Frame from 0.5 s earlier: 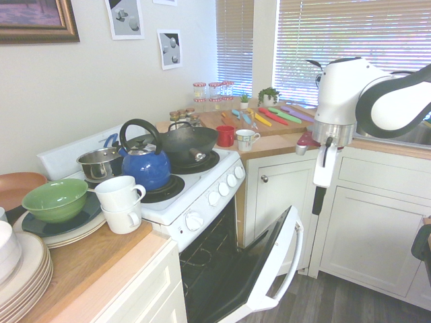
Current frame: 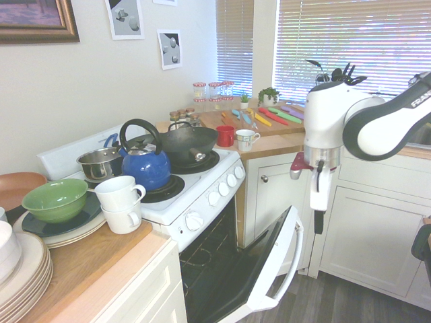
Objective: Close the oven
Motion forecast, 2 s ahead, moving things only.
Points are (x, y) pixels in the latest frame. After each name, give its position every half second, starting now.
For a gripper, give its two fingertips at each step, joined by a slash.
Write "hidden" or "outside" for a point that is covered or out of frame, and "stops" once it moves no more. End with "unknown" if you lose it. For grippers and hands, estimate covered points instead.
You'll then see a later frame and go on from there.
white oven door: (249, 275) (249, 275) (245, 277) (240, 279) (236, 281)
robot gripper: (318, 233)/(319, 229) (304, 259)/(311, 243) (286, 267)/(295, 248) (265, 270)/(277, 251) (253, 271)/(266, 252)

